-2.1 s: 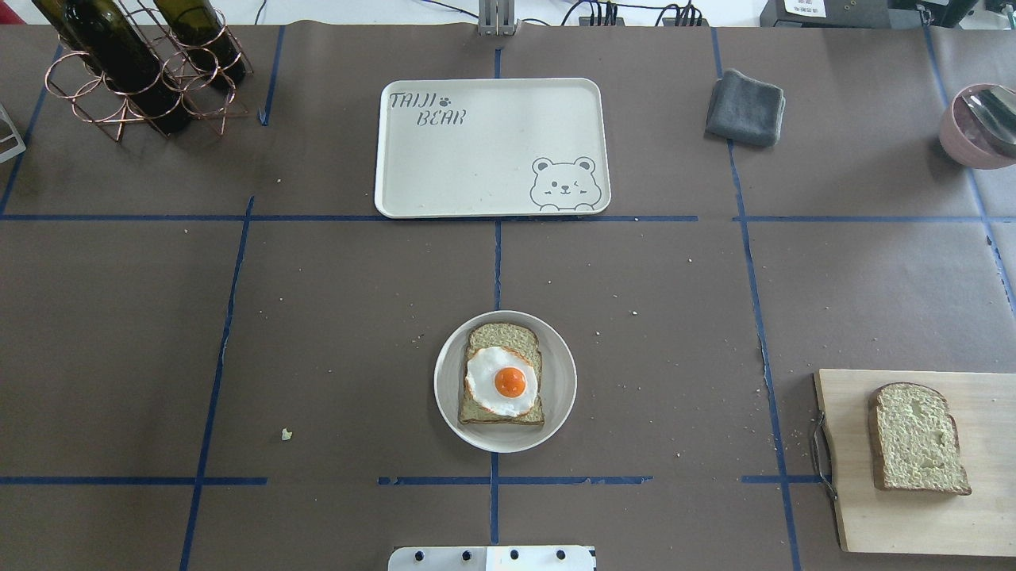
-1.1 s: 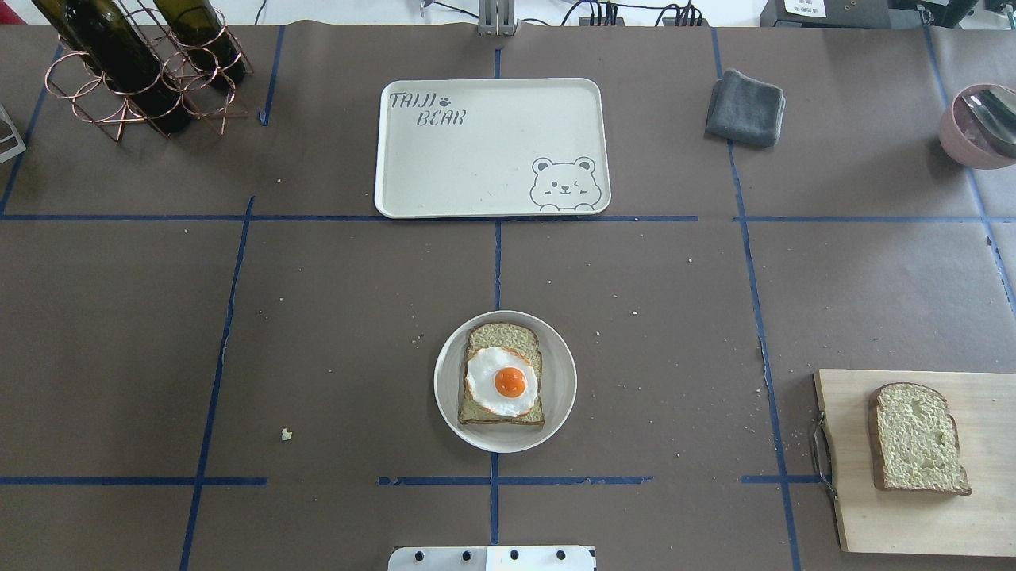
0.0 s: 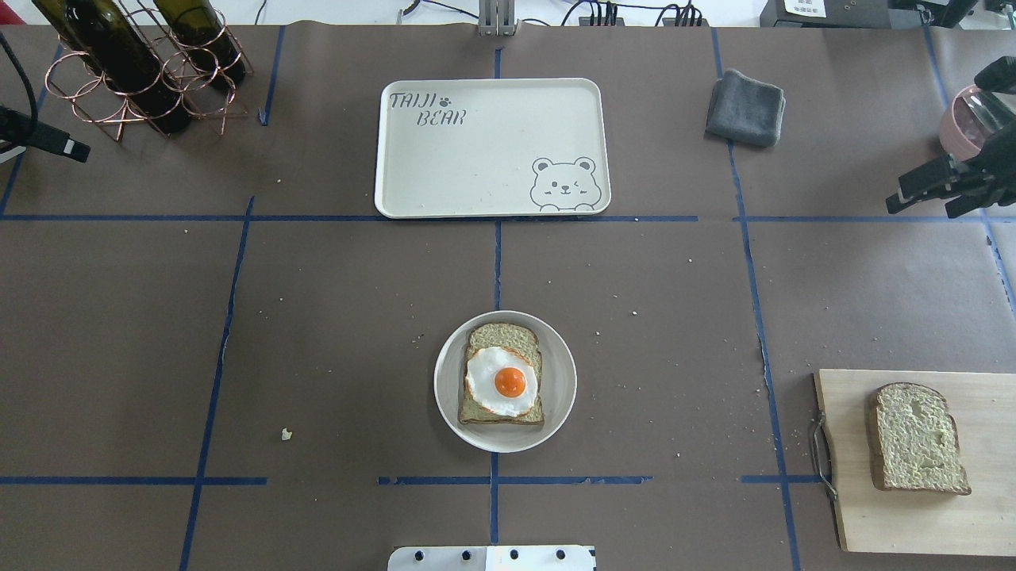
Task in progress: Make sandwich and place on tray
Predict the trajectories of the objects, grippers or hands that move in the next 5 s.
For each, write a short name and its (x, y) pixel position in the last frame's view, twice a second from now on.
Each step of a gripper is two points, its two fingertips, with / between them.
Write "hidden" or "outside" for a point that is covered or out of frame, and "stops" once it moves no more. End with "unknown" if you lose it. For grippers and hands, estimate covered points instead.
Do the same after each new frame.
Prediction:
plain bread slice: (919, 439) (919, 439) (919, 439) (919, 439) (919, 439) (920, 439) (930, 439) (925, 437) (907, 431) (838, 393) (729, 354)
robot's left gripper: (39, 140)/(87, 156) (122, 181)/(169, 183) (158, 200)/(205, 197) stops
robot's right gripper: (891, 209)/(946, 213) (905, 309)/(960, 315) (922, 378)/(978, 381) (919, 425)/(975, 425) (931, 447)/(984, 446) (926, 450)/(968, 449) (935, 451)/(952, 450) (934, 448)/(942, 448) (923, 443)/(931, 442) (885, 418)/(891, 418) (755, 356)/(760, 356)

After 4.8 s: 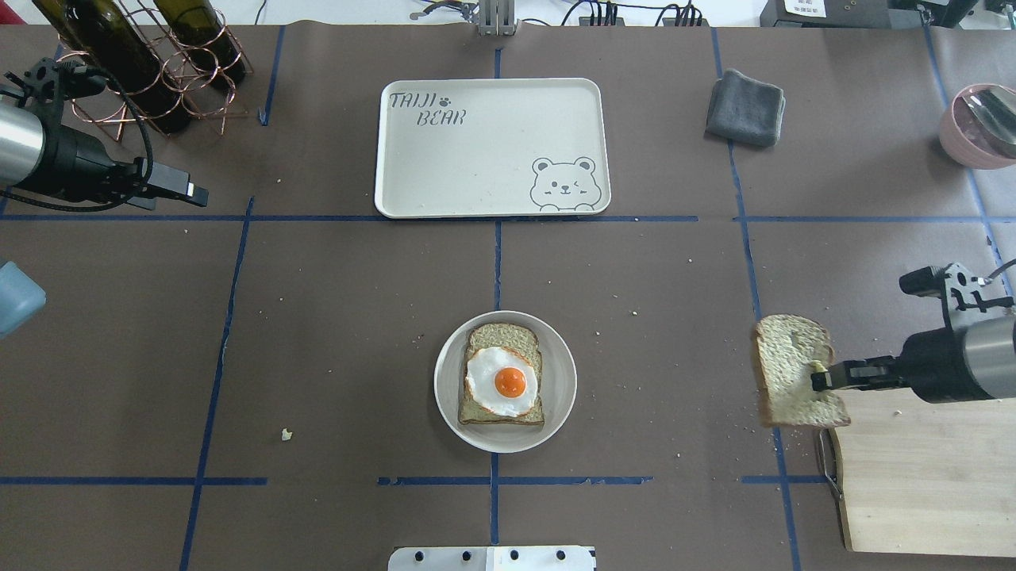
plain bread slice: (798, 371) (633, 331) (574, 342) (526, 360) (496, 370) stops
robot's left gripper: (160, 203)/(207, 200) (159, 204)/(206, 201) (158, 206)/(205, 202) (158, 207)/(205, 203) (162, 204)/(210, 200) (205, 205)/(253, 199) (292, 249)/(344, 239) (373, 316)/(424, 308) (413, 360)/(442, 356) (431, 379)/(452, 377) (435, 382)/(453, 380)
robot's right gripper: (816, 383)/(821, 383) (648, 336)/(654, 337) (538, 372)/(544, 372) (520, 376)/(526, 376) (508, 372)/(530, 372) (517, 339)/(580, 344) (598, 291)/(664, 294) (664, 275)/(730, 271) (683, 261)/(749, 258) stops

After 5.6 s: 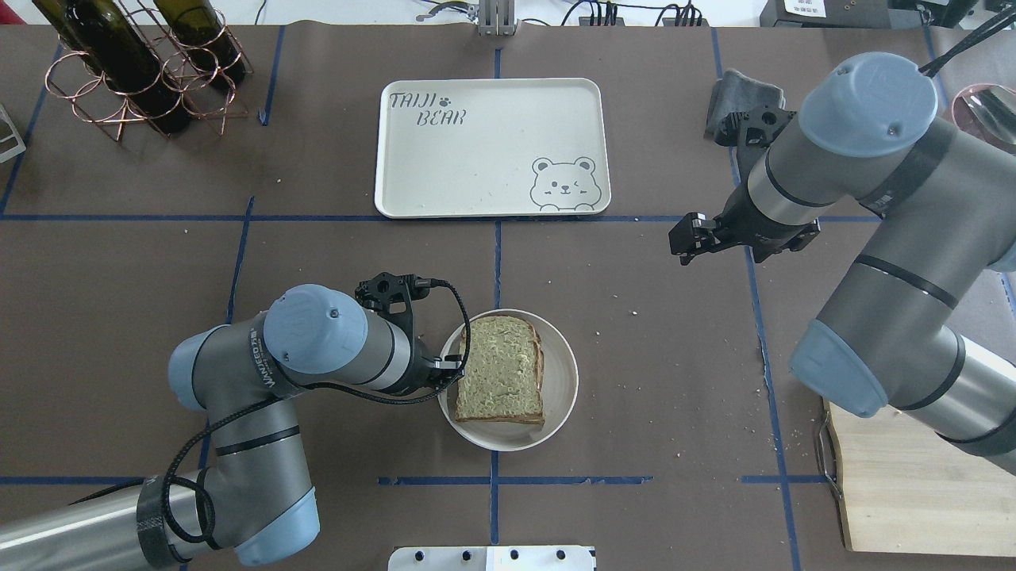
plain bread slice: (498, 368) (504, 365) (507, 329) (499, 242) (509, 151) (495, 111) (487, 97) (490, 103) (495, 114) (492, 128) (492, 128)
round white plate: (506, 381) (511, 376) (516, 343) (510, 258) (518, 167) (505, 124) (495, 109) (498, 114) (504, 124) (502, 135) (502, 135)
bread slice topped with egg: (503, 374) (508, 371) (512, 338) (506, 256) (516, 170) (504, 128) (495, 113) (498, 118) (503, 127) (500, 138) (500, 138)
fried egg: hidden hidden hidden (505, 255) (516, 165) (504, 124) (495, 110) (498, 115) (503, 125) (500, 138) (500, 138)
robot's left gripper: (438, 382)/(449, 381) (444, 379)/(447, 378) (451, 351)/(453, 350) (442, 277)/(444, 276) (466, 204)/(468, 202) (458, 159)/(460, 157) (454, 149)/(455, 147) (458, 156)/(459, 154) (461, 163)/(463, 161) (439, 177)/(464, 151) (369, 181)/(412, 149)
robot's right gripper: (684, 257)/(751, 256) (684, 258)/(751, 256) (689, 255)/(756, 252) (778, 235)/(844, 226) (923, 197)/(984, 178) (1010, 188)/outside (1014, 182)/outside outside outside outside outside

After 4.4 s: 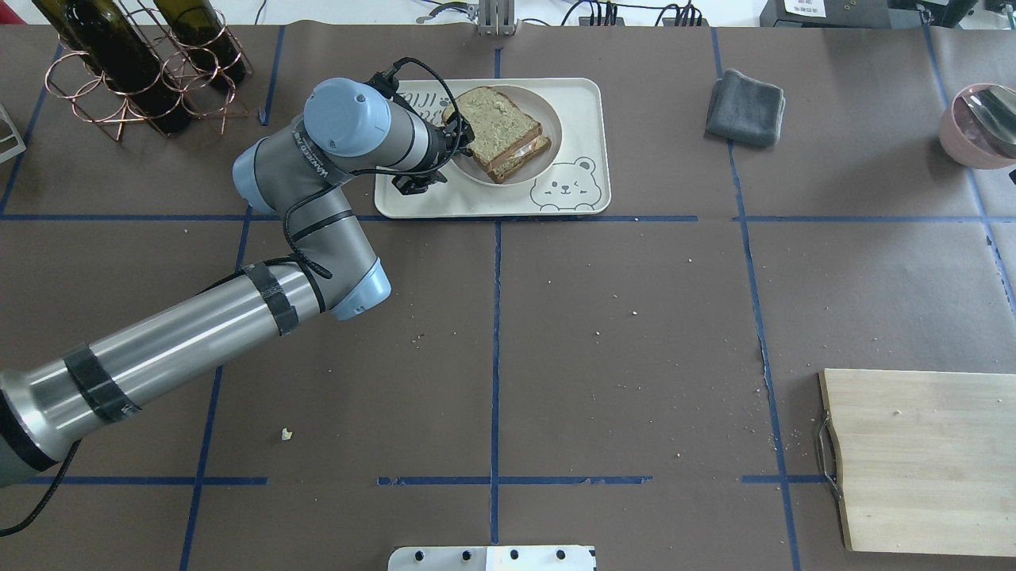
robot's left gripper: (448, 175)/(467, 155) (392, 184)/(433, 149) (281, 151)/(335, 139) (138, 92)/(203, 106) outside/(45, 88) outside outside outside outside stops

